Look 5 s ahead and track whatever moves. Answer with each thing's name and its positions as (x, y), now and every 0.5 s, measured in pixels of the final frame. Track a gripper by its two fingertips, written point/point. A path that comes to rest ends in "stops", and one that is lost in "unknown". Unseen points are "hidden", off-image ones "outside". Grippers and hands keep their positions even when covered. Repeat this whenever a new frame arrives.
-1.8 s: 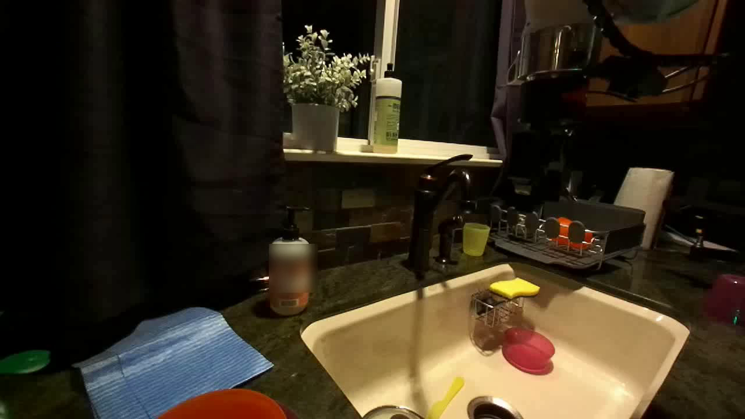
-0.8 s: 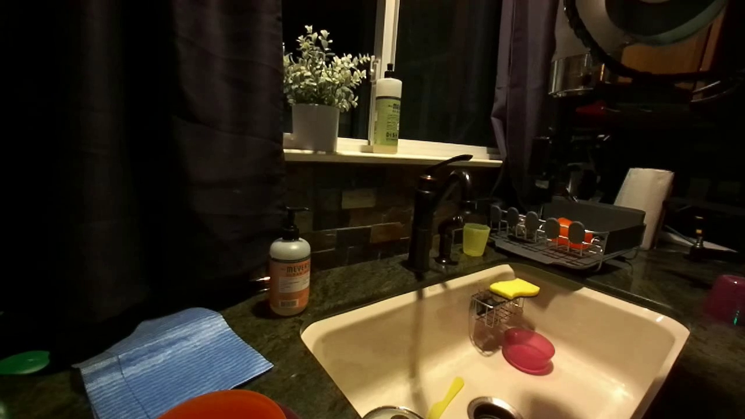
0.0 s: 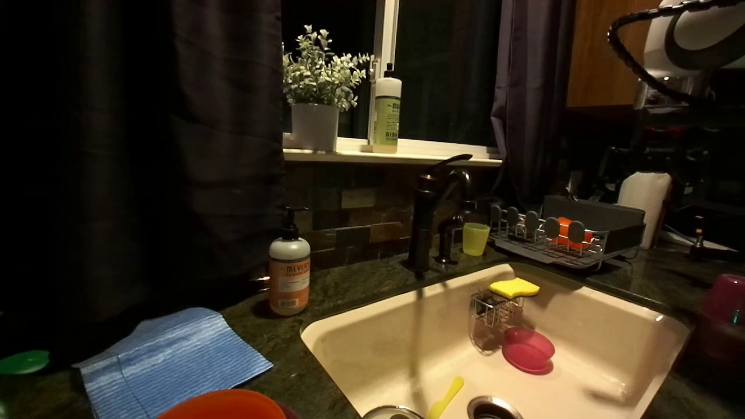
pink plastic cup: (726, 299) (726, 299) (726, 299) (726, 299) (726, 299) (726, 299) (726, 299) (724, 298) (699, 274) (666, 265) (666, 265)
black robot gripper: (610, 206)/(667, 213) (651, 205)/(708, 217) (688, 232)/(739, 243) (695, 250)/(743, 262) (696, 257)/(743, 269) (703, 266)/(743, 276) (711, 280)/(742, 281) (708, 286)/(734, 278) (680, 264)/(717, 267) (658, 260)/(695, 265) (652, 265)/(686, 267)

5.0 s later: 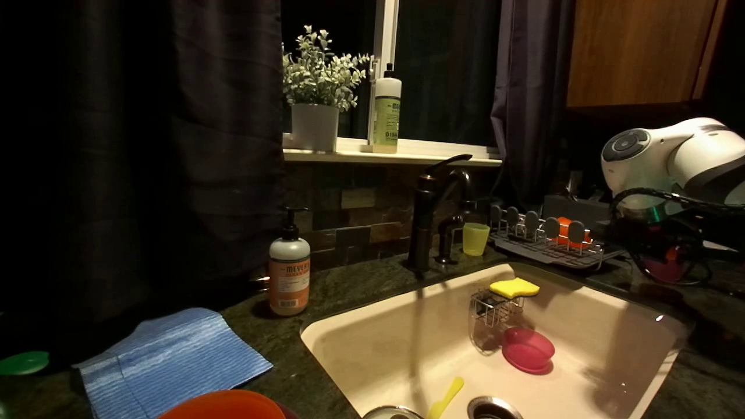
pink plastic cup: (666, 265) (671, 282) (672, 286) (675, 290) (676, 287) (680, 280) (679, 275) (678, 277) (678, 280) (673, 279) (660, 273)
black robot gripper: (652, 265)/(686, 267) (656, 282)/(687, 280) (658, 287)/(688, 284) (661, 291)/(692, 286) (662, 289)/(693, 284) (663, 283)/(696, 279) (659, 281)/(693, 277) (657, 284)/(691, 279) (657, 286)/(691, 282) (654, 285)/(687, 281) (646, 282)/(679, 277)

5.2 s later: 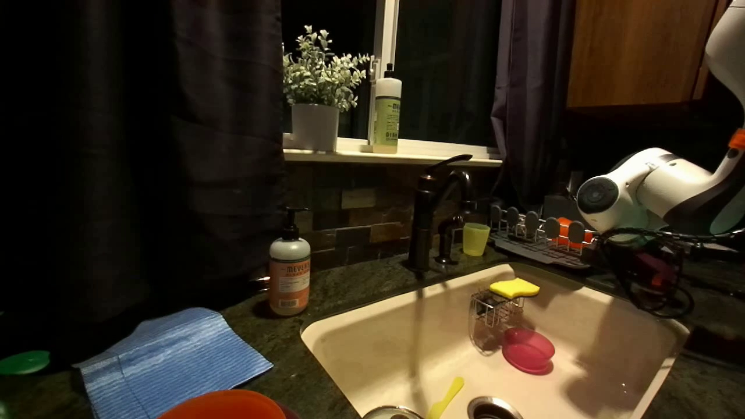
pink plastic cup: (655, 271) (659, 274) (665, 282) (671, 278) (666, 274) (657, 270) (652, 267) (646, 272) (702, 296) (713, 290) (713, 288)
black robot gripper: (643, 280)/(675, 276) (644, 283)/(676, 277) (650, 289)/(684, 283) (650, 282)/(691, 278) (648, 261)/(687, 272) (644, 253)/(681, 268) (638, 249)/(674, 270) (640, 258)/(672, 275) (655, 263)/(681, 286) (664, 266)/(689, 286) (675, 264)/(697, 285)

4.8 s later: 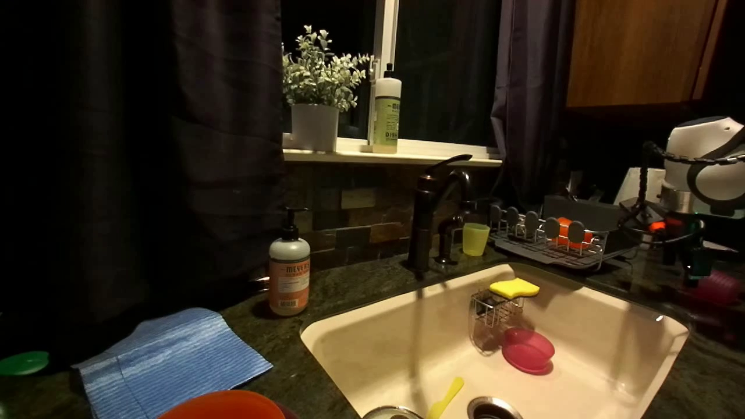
pink plastic cup: (718, 289) (706, 286) (703, 289) (702, 292) (696, 289) (682, 276) (666, 239) (626, 183) (575, 151) (551, 133) (538, 127)
black robot gripper: (668, 264)/(693, 286) (685, 264)/(702, 283) (690, 273)/(705, 290) (690, 281)/(702, 295) (687, 281)/(694, 291) (679, 270)/(682, 278) (665, 232)/(667, 240) (628, 176)/(629, 185) (578, 145)/(578, 153) (557, 126)/(555, 134) (546, 118)/(546, 125)

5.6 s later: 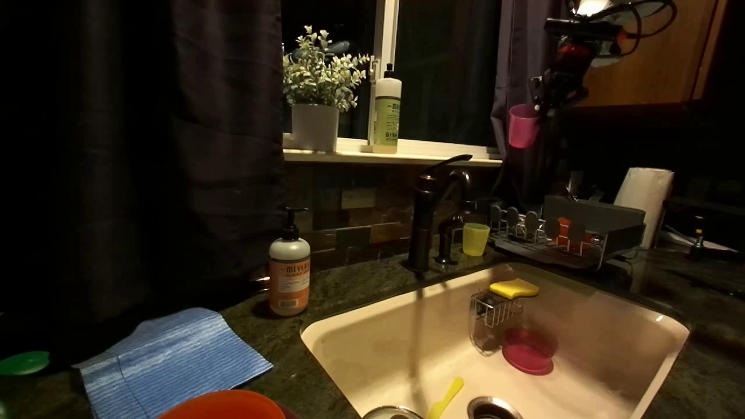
pink plastic cup: (523, 126) (510, 126) (501, 123) (483, 129) (466, 131) (457, 134) (453, 137) stops
black robot gripper: (533, 114)/(539, 119) (522, 114)/(528, 118) (513, 110)/(518, 115) (494, 115)/(498, 119) (475, 119)/(478, 125) (464, 122)/(467, 127) (459, 122)/(464, 128) (466, 107)/(478, 117) (474, 90)/(496, 104) (483, 76)/(514, 93) (502, 96)/(540, 110)

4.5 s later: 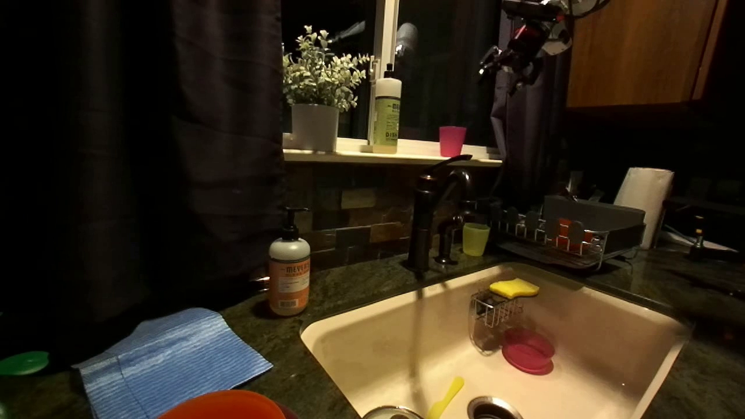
black robot gripper: (482, 74)/(512, 92) (501, 95)/(538, 109) (520, 116)/(565, 126) (516, 136)/(558, 153) (503, 175)/(543, 192) (494, 203)/(534, 218) (488, 219)/(527, 231) (484, 224)/(525, 234) (481, 226)/(521, 235) (478, 228)/(515, 237) (476, 229)/(502, 237)

